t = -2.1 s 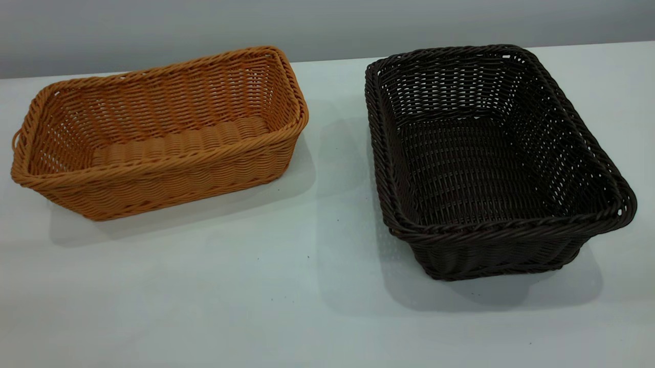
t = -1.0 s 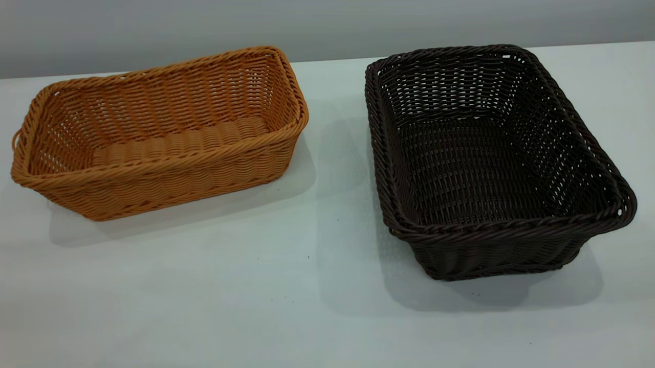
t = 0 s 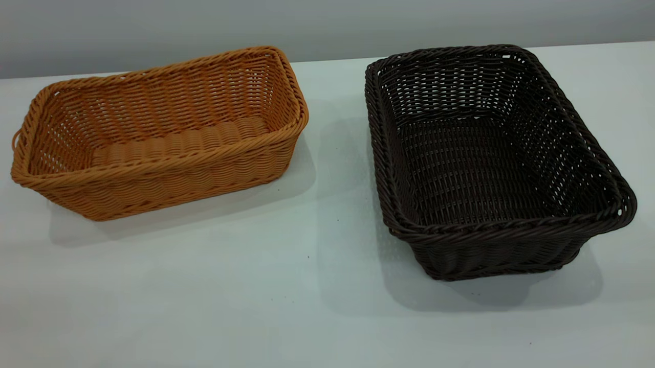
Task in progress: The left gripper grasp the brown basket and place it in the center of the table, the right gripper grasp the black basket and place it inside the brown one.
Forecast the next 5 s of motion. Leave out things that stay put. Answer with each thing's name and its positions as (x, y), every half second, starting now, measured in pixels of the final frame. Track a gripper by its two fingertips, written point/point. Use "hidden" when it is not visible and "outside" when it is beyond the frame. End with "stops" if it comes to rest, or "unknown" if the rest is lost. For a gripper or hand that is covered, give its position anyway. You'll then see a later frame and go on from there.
robot's left gripper: outside outside outside outside outside outside/(10, 36) outside/(23, 18) stops
robot's right gripper: outside outside outside outside outside outside (640, 39)/outside (535, 137)/(561, 202) (499, 182)/(525, 239) (488, 197)/(513, 249) (495, 227)/(518, 277)

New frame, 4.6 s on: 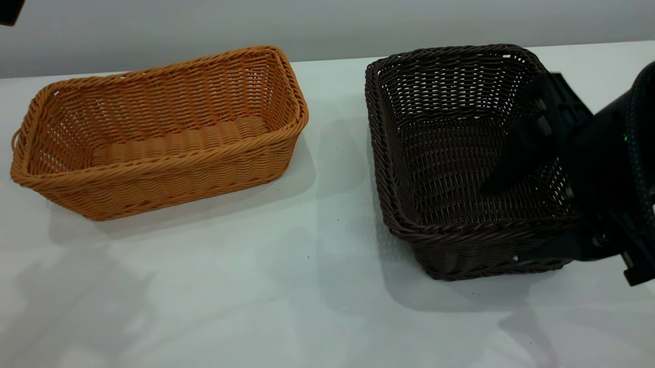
brown wicker basket: (163, 134) (163, 134) (163, 134) (163, 134) (163, 134) (163, 134) (163, 134) (163, 134) (168, 140) (182, 153) (215, 174)
black wicker basket: (490, 160) (489, 159) (488, 158) (487, 157) (485, 153) (485, 152) (485, 152) (484, 150) (485, 146) (495, 130) (553, 54)
robot's left gripper: outside/(23, 19) outside/(23, 21) outside/(23, 26) outside/(23, 28) (6, 51)/(41, 73) (81, 103)/(100, 140) (104, 130)/(123, 165) (128, 145)/(142, 175) (149, 177)/(152, 188) (178, 209)/(179, 217) (198, 239)/(197, 248)
robot's right gripper: (488, 200)/(512, 252) (497, 232)/(520, 280) (489, 239)/(511, 284) (482, 229)/(497, 262) (483, 230)/(496, 258) (482, 230)/(495, 258) (480, 231)/(494, 259) (479, 231)/(494, 258) (484, 228)/(500, 255) (495, 196)/(511, 223) (563, 117)/(577, 144)

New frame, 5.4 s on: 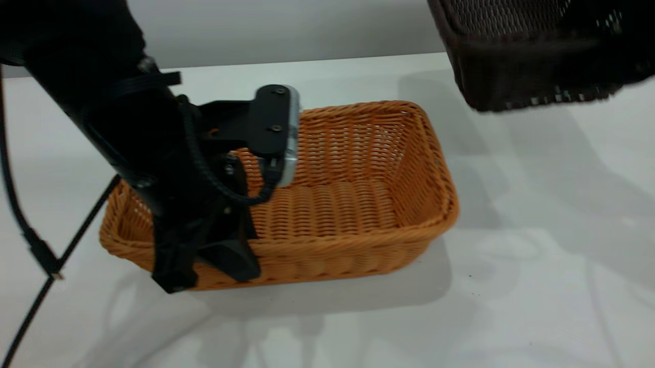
brown wicker basket: (280, 197) (322, 205) (331, 216) stops
black wicker basket: (538, 15) (530, 6) (523, 6) (521, 7) (501, 8) (456, 14) (407, 28) (341, 83) (318, 103) (301, 118) (298, 137)
robot's left gripper: (252, 270)/(250, 279) (295, 283)/(294, 294) (298, 288)/(295, 304) (297, 216)/(299, 270) (272, 117)/(278, 177) outside outside stops
robot's right gripper: (540, 63)/(554, 91) (531, 28)/(545, 56) (533, 33)/(548, 60) (531, 35)/(547, 62) (527, 39)/(545, 65) (488, 5)/(510, 30) (529, 18)/(554, 36) (497, 87)/(519, 102) (469, 125)/(489, 133) (430, 102)/(449, 109) (437, 139)/(455, 143)

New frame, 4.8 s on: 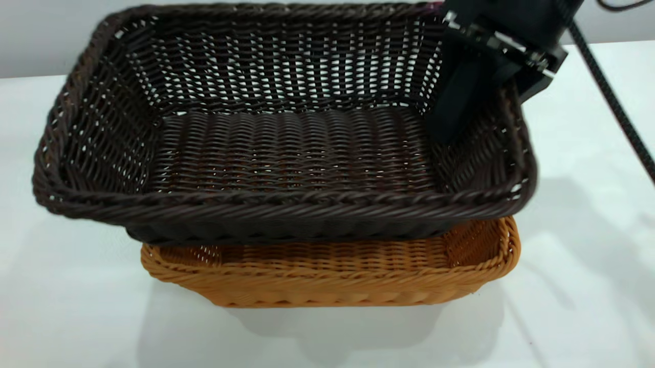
brown wicker basket: (332, 213) (332, 213) (332, 213) (332, 213) (332, 213) (332, 213) (331, 213) (324, 215) (322, 213) (318, 213) (316, 214)
black wicker basket: (290, 129) (311, 149) (317, 150) (318, 150) (302, 141) (302, 135) (317, 144) (310, 156) (315, 169) (319, 181) (320, 185)
robot's right gripper: (436, 133)/(454, 138) (453, 153)/(472, 155) (449, 148)/(469, 151) (447, 147)/(469, 151) (446, 148)/(468, 155) (440, 146)/(462, 153) (449, 150)/(471, 155) (443, 166)/(465, 172) (450, 174)/(472, 178) (439, 170)/(471, 178) (445, 173)/(485, 180)

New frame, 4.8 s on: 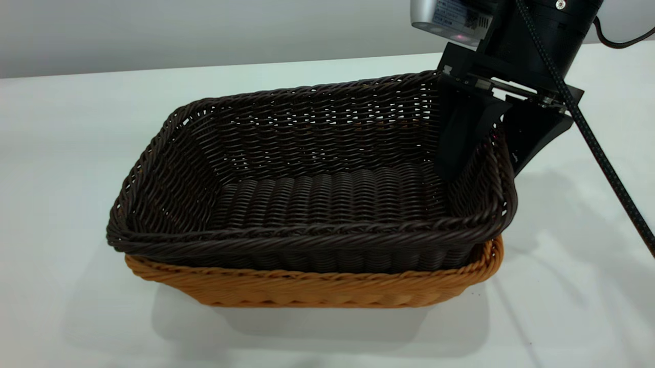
robot's right gripper: (445, 173)/(485, 180) (440, 171)/(480, 179) (455, 164)/(495, 170) (455, 137)/(497, 144) (463, 75)/(506, 85) outside outside stops

